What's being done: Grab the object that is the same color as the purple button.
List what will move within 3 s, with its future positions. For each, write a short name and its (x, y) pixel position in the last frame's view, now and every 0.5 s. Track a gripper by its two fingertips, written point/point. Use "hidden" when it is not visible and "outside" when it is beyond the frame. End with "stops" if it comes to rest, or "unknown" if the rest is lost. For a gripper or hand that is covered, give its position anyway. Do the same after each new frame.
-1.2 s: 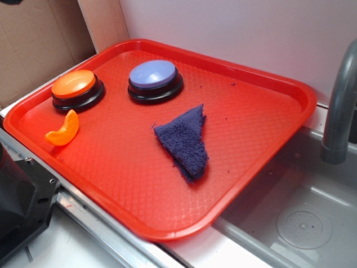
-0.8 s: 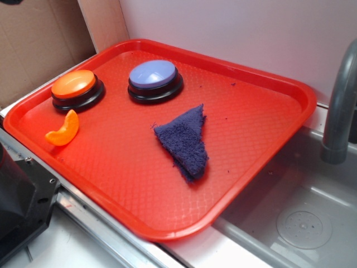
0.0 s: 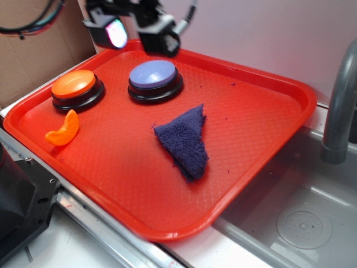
dark purple cloth: (184, 141) (184, 141) (184, 143) (184, 145) (178, 144) (167, 130) (134, 69)
robot's right gripper: (120, 51)/(161, 54) (160, 93)/(201, 97) (176, 120)/(215, 129) (179, 128)/(217, 138) (181, 130)/(205, 136) (177, 116)/(192, 120) (151, 55)/(163, 58)

